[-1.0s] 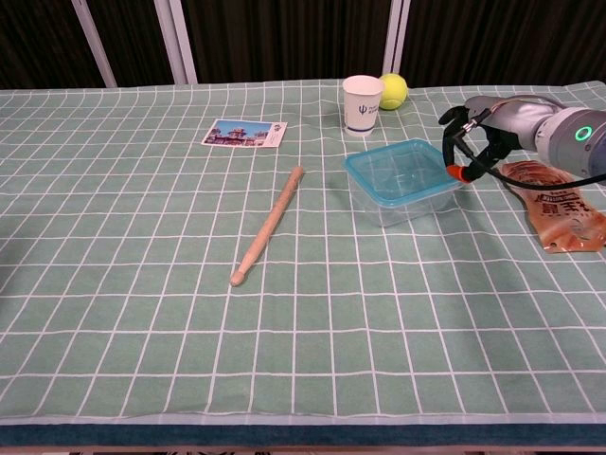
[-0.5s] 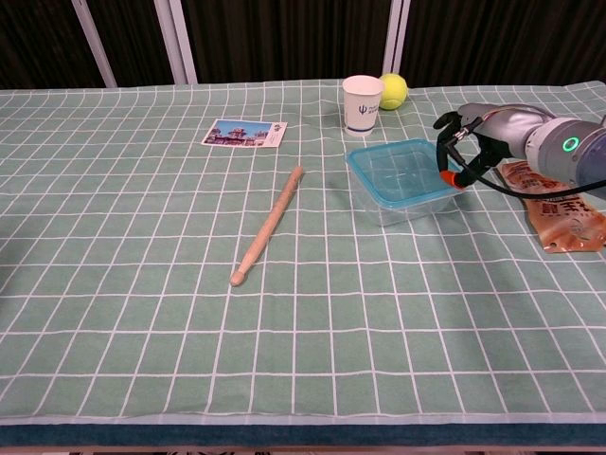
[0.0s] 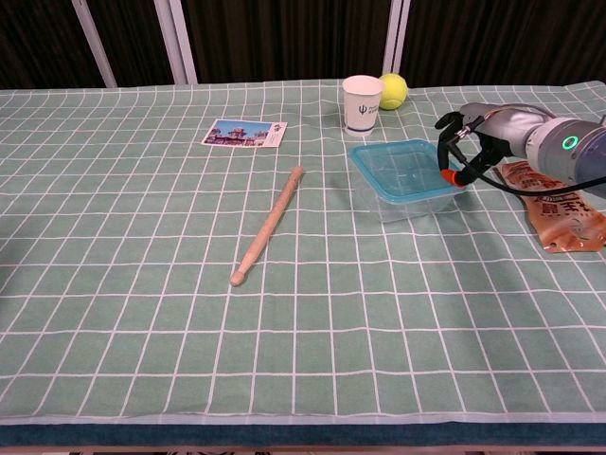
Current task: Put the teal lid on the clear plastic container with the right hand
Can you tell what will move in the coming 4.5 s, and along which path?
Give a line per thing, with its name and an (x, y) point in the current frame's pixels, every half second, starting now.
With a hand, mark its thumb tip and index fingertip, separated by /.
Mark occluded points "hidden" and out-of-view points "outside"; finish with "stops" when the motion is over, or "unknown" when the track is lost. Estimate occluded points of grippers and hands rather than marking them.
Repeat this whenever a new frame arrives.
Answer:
five-fingered robot hand: (441, 171)/(444, 171) (444, 171)/(447, 171) (438, 170)/(440, 170) (431, 171)/(434, 171) (433, 172)/(436, 172) (433, 173)/(437, 173) (433, 174)/(437, 174) (433, 152)/(425, 135) (494, 104)/(486, 24) outside

